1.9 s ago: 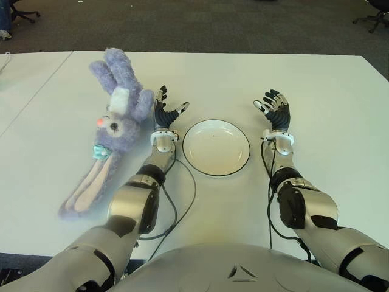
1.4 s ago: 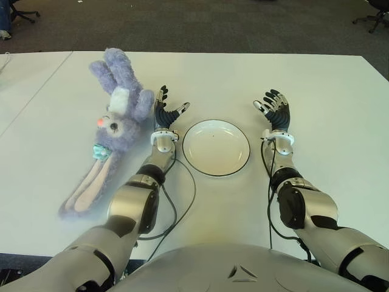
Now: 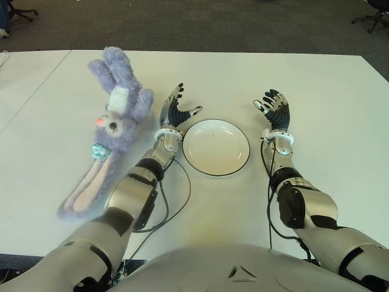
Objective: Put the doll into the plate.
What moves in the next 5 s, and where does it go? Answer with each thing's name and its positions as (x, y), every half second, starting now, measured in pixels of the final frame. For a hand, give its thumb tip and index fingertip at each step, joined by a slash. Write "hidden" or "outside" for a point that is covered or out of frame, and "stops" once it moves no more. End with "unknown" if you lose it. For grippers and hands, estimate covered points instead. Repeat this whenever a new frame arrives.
left robot hand: (202, 108)/(182, 84) (194, 111)/(178, 85) (191, 99)/(174, 71) (190, 78)/(180, 45) (198, 66)/(192, 29) (196, 65)/(188, 27) (193, 65)/(185, 25) (188, 68)/(179, 26) (174, 80)/(163, 41) (160, 93)/(147, 56) (152, 107)/(138, 72)

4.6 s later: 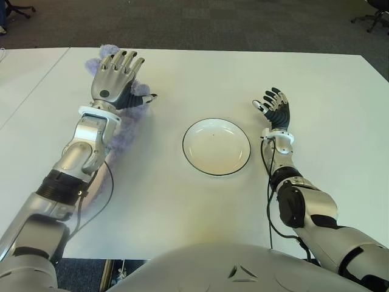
purple plush bunny doll: (109, 122) (110, 122) (111, 122) (111, 122) (110, 121) (107, 118) (105, 111) (103, 109) stops
left robot hand: (157, 96)/(143, 59) (151, 109)/(137, 76) (146, 123)/(131, 92) (146, 125)/(130, 95) (143, 128)/(128, 98) (135, 121)/(124, 96) (132, 111)/(120, 88) (132, 108)/(116, 86) (125, 103)/(114, 85) (118, 100)/(110, 86) (110, 97)/(106, 86)

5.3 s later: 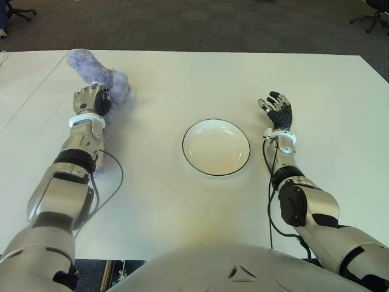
purple plush bunny doll: (101, 109) (104, 112) (109, 114) (113, 115) (110, 115) (103, 116) (102, 117) (98, 118) (94, 120) stops
left robot hand: (109, 96)/(106, 86) (113, 93)/(109, 85) (120, 88)/(116, 82) (133, 81)/(130, 74) (142, 76)/(140, 69) (145, 77)/(143, 69) (142, 91)/(140, 78) (137, 115)/(126, 97) (133, 135)/(113, 114) (133, 139)/(111, 117) (133, 140)/(108, 116)

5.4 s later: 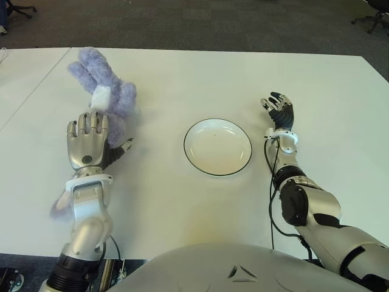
purple plush bunny doll: (99, 122) (99, 122) (99, 122) (99, 120) (98, 115) (98, 109) (111, 106) (124, 108) (133, 111) (135, 114) (141, 119)
left robot hand: (132, 139)/(106, 114) (132, 133)/(104, 107) (126, 122)/(96, 98) (117, 114)/(88, 93) (117, 109)/(92, 91) (119, 104)/(95, 87) (139, 105)/(119, 87) (145, 108)/(131, 90) (141, 103)/(136, 92) (139, 101)/(135, 93) (144, 104)/(140, 98)

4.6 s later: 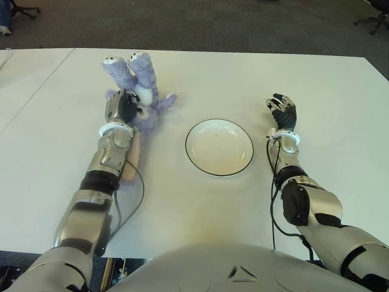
purple plush bunny doll: (136, 114) (143, 120) (150, 127) (155, 131) (160, 129) (161, 127) (157, 127) (152, 126) stops
left robot hand: (139, 101)/(134, 94) (145, 105)/(141, 99) (151, 109)/(148, 103) (159, 113)/(155, 105) (165, 109)/(161, 101) (167, 105)/(164, 96) (167, 102)/(165, 93) (165, 96)/(163, 85) (164, 94)/(163, 85) (164, 93)/(163, 84) (154, 129)/(156, 94)

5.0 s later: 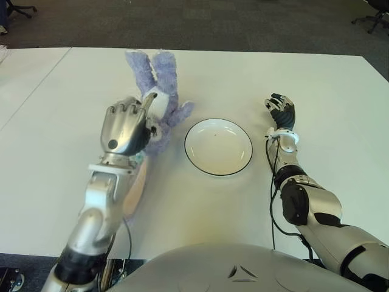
purple plush bunny doll: (149, 125) (149, 125) (150, 125) (151, 125) (152, 125) (159, 118) (164, 112) (163, 110) (160, 110) (158, 110) (159, 108)
left robot hand: (154, 129)/(156, 94) (143, 138)/(132, 107) (154, 135)/(140, 107) (164, 133)/(147, 106) (174, 130)/(155, 106) (184, 120)/(165, 96) (187, 113)/(171, 90) (180, 110)/(170, 89) (171, 106)/(165, 92) (165, 103)/(162, 94) (165, 99)/(162, 90)
right robot hand: (266, 100)/(270, 99) (266, 100)/(271, 100) (266, 101)/(271, 100) (266, 101)/(271, 100) (266, 101)/(271, 100) (266, 101)/(271, 100) (268, 101)/(272, 100) (269, 102)/(273, 100) (270, 105)/(274, 100) stops

